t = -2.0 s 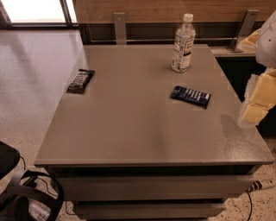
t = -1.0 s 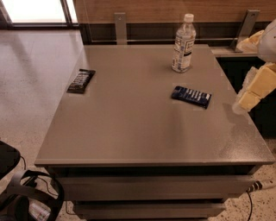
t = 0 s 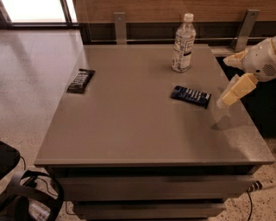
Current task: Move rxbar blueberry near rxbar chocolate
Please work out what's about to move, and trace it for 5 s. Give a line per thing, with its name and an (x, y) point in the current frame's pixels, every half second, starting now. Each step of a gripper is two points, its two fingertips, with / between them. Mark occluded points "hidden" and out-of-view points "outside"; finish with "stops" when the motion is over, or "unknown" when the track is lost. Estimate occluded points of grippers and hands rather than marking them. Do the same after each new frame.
blue snack bar: (191, 97) (191, 97) (191, 97) (191, 97) (191, 97) (191, 97) (191, 97) (191, 97) (191, 96) (191, 95) (188, 90)
robot gripper: (220, 105)/(224, 60) (213, 111)/(220, 69) (208, 114)/(216, 73) (204, 114)/(213, 75) (201, 114)/(209, 76) (198, 116)/(206, 79) (196, 117)/(204, 80) (193, 112)/(200, 83) (192, 106)/(196, 86) (191, 101)/(194, 88) (190, 95)/(192, 82)

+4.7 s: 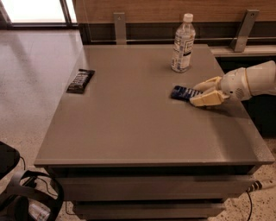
blue snack bar: (191, 95) (187, 87) (175, 79) (159, 71) (141, 66) (125, 65) (114, 67) (107, 69) (106, 69) (106, 70) (115, 83)
robot gripper: (191, 101)/(194, 88) (189, 92)/(191, 79) (176, 84)/(180, 70) (160, 75)/(164, 62) (141, 70)/(147, 57) (125, 69)/(130, 57) (113, 71)/(119, 59) (106, 73)/(112, 61) (105, 73)/(111, 61) (105, 73)/(110, 61) (102, 77)/(113, 58)

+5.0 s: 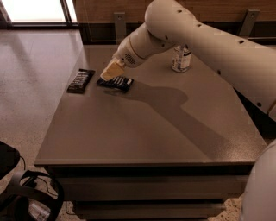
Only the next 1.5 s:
robot gripper: (102, 77)/(113, 58) (100, 84)/(118, 52) (106, 83)/(128, 46) (115, 78)/(140, 41)

